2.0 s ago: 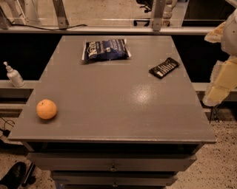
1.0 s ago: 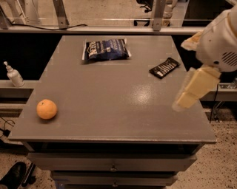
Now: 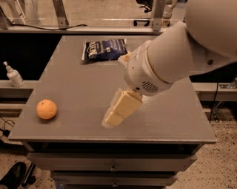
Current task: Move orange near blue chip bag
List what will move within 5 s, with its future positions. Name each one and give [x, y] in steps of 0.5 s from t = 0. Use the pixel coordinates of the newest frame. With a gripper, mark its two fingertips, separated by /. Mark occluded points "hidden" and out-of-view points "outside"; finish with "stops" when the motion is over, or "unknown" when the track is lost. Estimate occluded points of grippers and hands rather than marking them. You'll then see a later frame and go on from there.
orange: [47, 109] [47, 109] [47, 109] [47, 109] [47, 109] [47, 109] [47, 109] [46, 110] [51, 108] [58, 103] [60, 100]
robot gripper: [106, 126]/[119, 59] [100, 127]/[113, 61] [80, 130]/[95, 65] [54, 137]/[72, 74] [40, 141]/[61, 82] [32, 138]/[53, 89] [31, 123]/[44, 97] [33, 120]/[43, 100] [39, 117]/[49, 97] [45, 111]/[55, 92] [48, 109]/[58, 90]

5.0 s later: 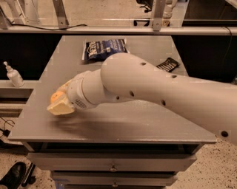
orange: [60, 100] [81, 91] [106, 78] [115, 68] [119, 61] [121, 57] [121, 56] [122, 55] [120, 57] [115, 58] [112, 58]
robot gripper: [48, 109]/[58, 90] [70, 99]/[80, 81] [96, 85]/[105, 69] [105, 74]/[114, 60] [109, 65]/[118, 53] [112, 61]/[121, 49] [112, 59]/[122, 48] [111, 61]/[126, 46] [104, 70]/[133, 42] [106, 69]/[135, 39] [112, 70]/[140, 37]

